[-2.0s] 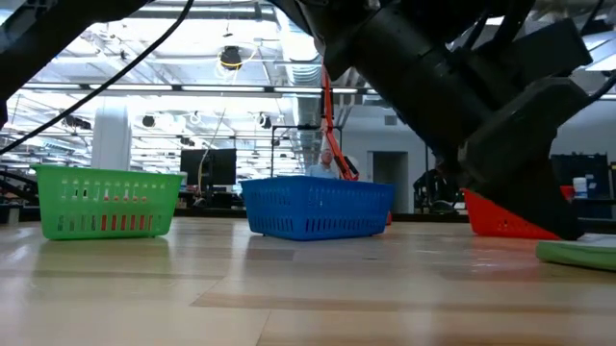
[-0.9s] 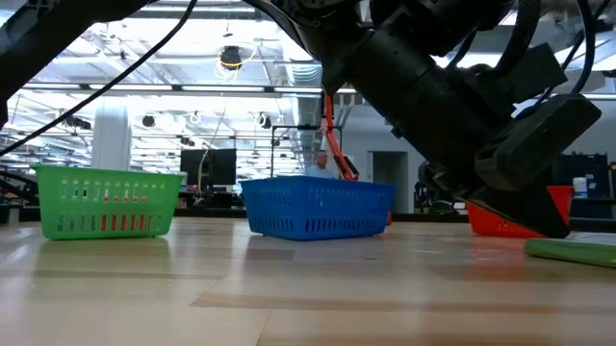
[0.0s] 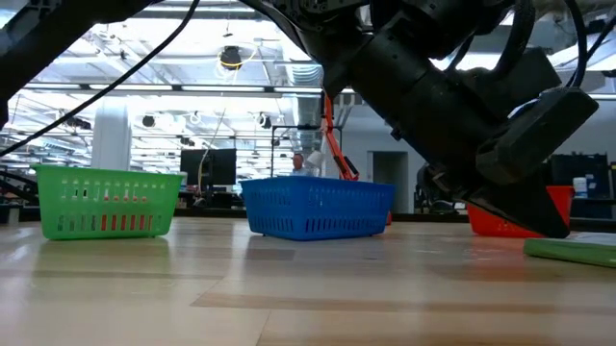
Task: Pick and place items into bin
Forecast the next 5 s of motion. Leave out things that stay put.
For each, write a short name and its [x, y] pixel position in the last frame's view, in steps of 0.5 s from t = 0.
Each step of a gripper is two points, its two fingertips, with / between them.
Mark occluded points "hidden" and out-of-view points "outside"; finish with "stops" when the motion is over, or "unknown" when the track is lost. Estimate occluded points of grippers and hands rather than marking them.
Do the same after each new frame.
green and white Acer box: [596, 248] [587, 246] [586, 246] [585, 246] [585, 246] [585, 246] [579, 245] [567, 243] [567, 241] [562, 239] [558, 236]
robot's left gripper: [554, 240]/[554, 240] [544, 245]/[544, 245] [542, 245]/[542, 245] [541, 246]/[541, 246] [540, 245]/[540, 245] [541, 246]/[541, 246] [525, 239]/[525, 239] [512, 203]/[512, 203] [497, 222]/[497, 222] [487, 231]/[487, 231] [485, 234]/[485, 234]

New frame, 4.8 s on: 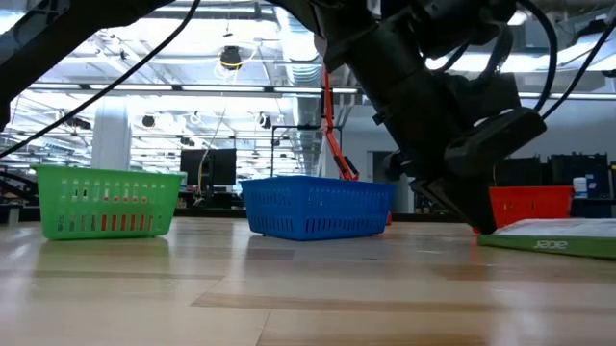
green and white Acer box: [558, 236] [558, 236] [563, 237] [566, 237] [568, 237] [568, 235] [562, 210] [546, 168] [530, 127] [528, 109] [545, 124]
robot's left gripper: [481, 233]/[481, 233] [486, 236]/[486, 236] [491, 236]/[491, 236] [496, 237]/[496, 237] [493, 238]/[493, 238] [494, 237]/[494, 237] [478, 185]/[478, 185] [400, 138]/[400, 138] [366, 137]/[366, 137] [325, 131]/[325, 131] [323, 134]/[323, 134]
robot's right gripper: outside outside outside outside outside outside outside [558, 122]/[557, 128] [526, 94]/[526, 97] [556, 123]/[554, 122] [567, 127]/[561, 125]

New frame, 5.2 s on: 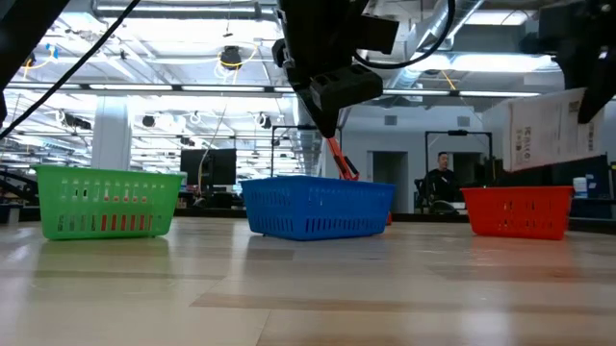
green and white Acer box: [552, 130] [537, 156] [504, 177] [495, 184] [500, 185] [521, 192] [511, 199] [510, 202] [505, 216] stops
red plastic basket: [518, 211] [518, 211] [516, 211] [501, 210] stops
robot's left gripper: [325, 135]/[325, 135] [326, 133]/[326, 133] [326, 130]/[326, 130] [325, 133]/[325, 133] [324, 134]/[324, 134] [324, 134]/[324, 134] [324, 134]/[324, 134] [324, 134]/[324, 134] [322, 134]/[322, 134] [288, 120]/[288, 120] [202, 19]/[202, 19]
robot's right gripper: [582, 122]/[576, 121] [557, 137]/[550, 136] [520, 168]/[512, 167] [513, 175]/[498, 171] [528, 177]/[497, 169] [558, 164]/[525, 156] [564, 155]/[540, 149] [527, 171]/[526, 171] [526, 198]/[526, 198] [521, 165]/[521, 165] [471, 7]/[471, 7]

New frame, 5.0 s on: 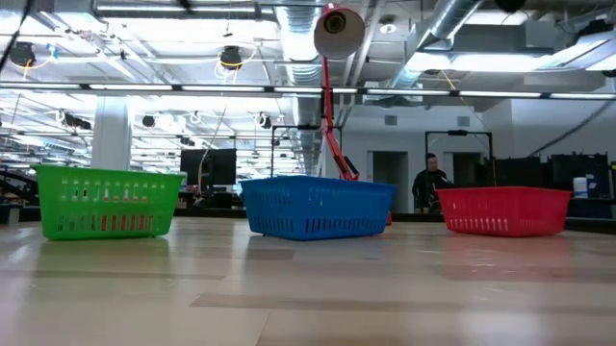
robot's left gripper: [202, 19]/[202, 19] [143, 28]/[143, 28] [116, 4]/[116, 4] [125, 20]/[125, 20] [124, 45]/[124, 45] [132, 57]/[132, 57] stops
robot's right gripper: [471, 7]/[471, 7] [494, 25]/[494, 25] [512, 29]/[511, 29] [504, 59]/[503, 59] [502, 69]/[502, 69] stops

